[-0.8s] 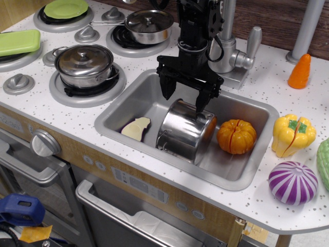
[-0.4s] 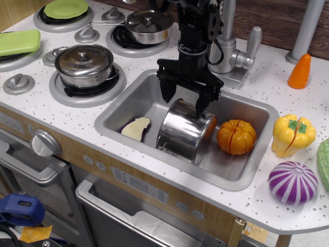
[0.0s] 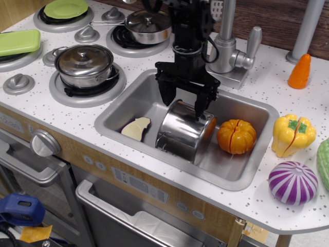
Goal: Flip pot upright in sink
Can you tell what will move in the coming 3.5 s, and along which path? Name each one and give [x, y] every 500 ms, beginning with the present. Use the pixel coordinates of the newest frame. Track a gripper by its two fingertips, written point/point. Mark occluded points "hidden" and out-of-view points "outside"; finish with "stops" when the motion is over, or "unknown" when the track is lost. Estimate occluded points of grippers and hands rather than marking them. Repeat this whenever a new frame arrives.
steel pot: [186, 132] [187, 133] [188, 133] [188, 134] [192, 135] [188, 132] [174, 131] [167, 131]
black robot gripper: [167, 105]/[198, 117] [171, 110]/[200, 116] [175, 115]/[203, 114] [179, 120]/[206, 113] [189, 120]/[200, 115] [194, 119]/[199, 117] [190, 127]/[196, 127] [189, 134]/[195, 136]

